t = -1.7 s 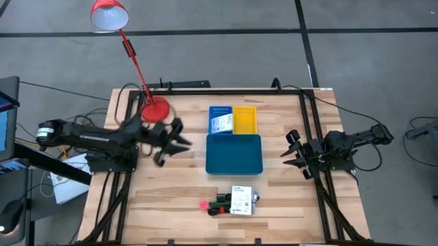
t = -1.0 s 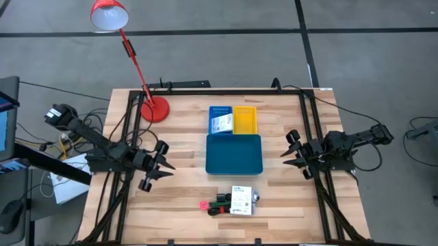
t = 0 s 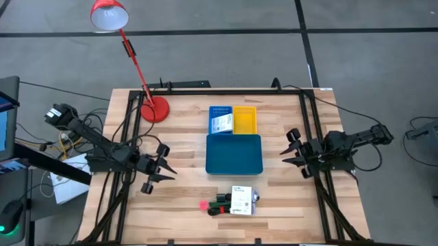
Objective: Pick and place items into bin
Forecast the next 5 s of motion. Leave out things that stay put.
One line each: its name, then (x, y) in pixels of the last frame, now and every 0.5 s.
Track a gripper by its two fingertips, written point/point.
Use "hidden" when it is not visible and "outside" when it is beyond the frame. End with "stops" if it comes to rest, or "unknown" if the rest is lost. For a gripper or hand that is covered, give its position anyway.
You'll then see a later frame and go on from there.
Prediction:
robot's left gripper: (177, 174)/(176, 178) (183, 155)/(183, 159) stops
robot's right gripper: (282, 160)/(280, 155) (297, 153)/(294, 148) (279, 153)/(277, 148) (270, 162)/(271, 157) (267, 187)/(268, 181) (261, 197)/(262, 192) (255, 217)/(256, 214) (251, 225)/(252, 223) (248, 222)/(251, 220) (247, 219)/(252, 216) (245, 216)/(250, 214)

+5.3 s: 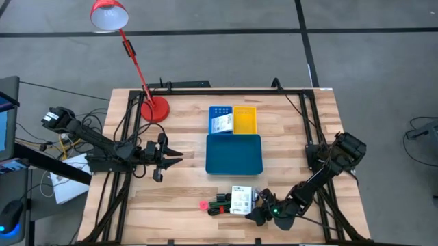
white box: (241, 200) (240, 200) (240, 200) (241, 198) (241, 198) (239, 199) (237, 192) (236, 173) (233, 148) (228, 121) (221, 114)
robot's right gripper: (245, 216)/(249, 213) (244, 215)/(249, 212) (244, 214)/(248, 212) (245, 213)/(247, 212) (246, 213)/(247, 212) (245, 214)/(246, 213) (243, 216)/(244, 215) (240, 200)/(241, 198) (240, 162)/(241, 161) (237, 133)/(238, 133) (227, 127)/(228, 127)

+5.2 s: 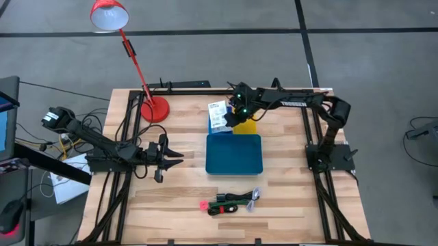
robot's right gripper: (226, 126)/(227, 125) (231, 125)/(232, 124) (229, 127)/(233, 125) (232, 141)/(233, 137) (244, 183)/(244, 177) (246, 191)/(245, 186) (260, 192)/(259, 187) (260, 196)/(259, 191) (257, 196)/(255, 190) (259, 197)/(256, 188) (262, 194)/(262, 192)

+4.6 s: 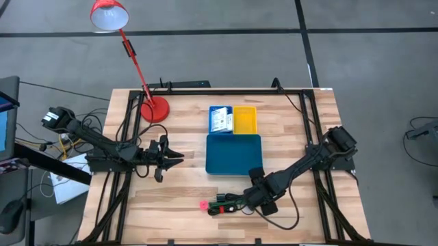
coiled white cable: (253, 200) hidden hidden hidden hidden (242, 144) stops
robot's right gripper: (259, 197)/(256, 188) (263, 193)/(262, 192) (262, 191)/(262, 191) (245, 158)/(245, 157) (245, 146)/(245, 141) (253, 178)/(252, 171) (251, 193)/(250, 186) (252, 194)/(251, 186) (252, 196)/(251, 190) (252, 194)/(252, 191) (253, 194)/(253, 194)

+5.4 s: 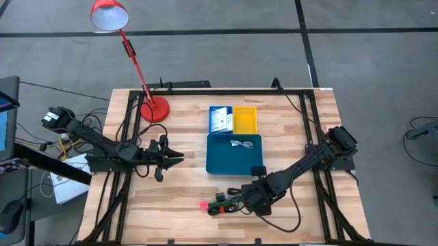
bundled black cable: (244, 191) (242, 166) (242, 148) (242, 152) stops
robot's left gripper: (185, 156)/(184, 159) (185, 156)/(184, 159) (185, 156)/(184, 159) (185, 156)/(184, 159) (185, 156)/(184, 159) (184, 155)/(184, 158) (183, 150)/(183, 154) (201, 167)/(201, 171) (214, 187)/(213, 191) (222, 201)/(221, 207) (224, 213)/(224, 219)
robot's right gripper: (255, 192)/(255, 191) (254, 164)/(254, 163) (252, 145)/(252, 142) (251, 146)/(251, 141) (257, 146)/(257, 138) (262, 153)/(262, 146) (269, 158)/(272, 151) (273, 163)/(277, 157) (271, 165)/(274, 159) (273, 170)/(276, 162) (276, 175)/(278, 168)

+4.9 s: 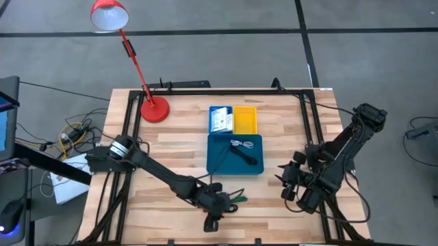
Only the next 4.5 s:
black cable with red strap: (222, 210) (222, 209) (223, 210) (225, 211) (227, 215) (230, 219) (235, 200) hidden (228, 162) (227, 164)
robot's left gripper: (225, 211)/(224, 217) (222, 207)/(222, 213) (222, 209)/(222, 215) (220, 209)/(220, 214) (220, 214)/(220, 217) (228, 219)/(227, 219) (236, 192)/(236, 192) (242, 149)/(242, 149) (235, 144)/(236, 150) (233, 178)/(234, 186)

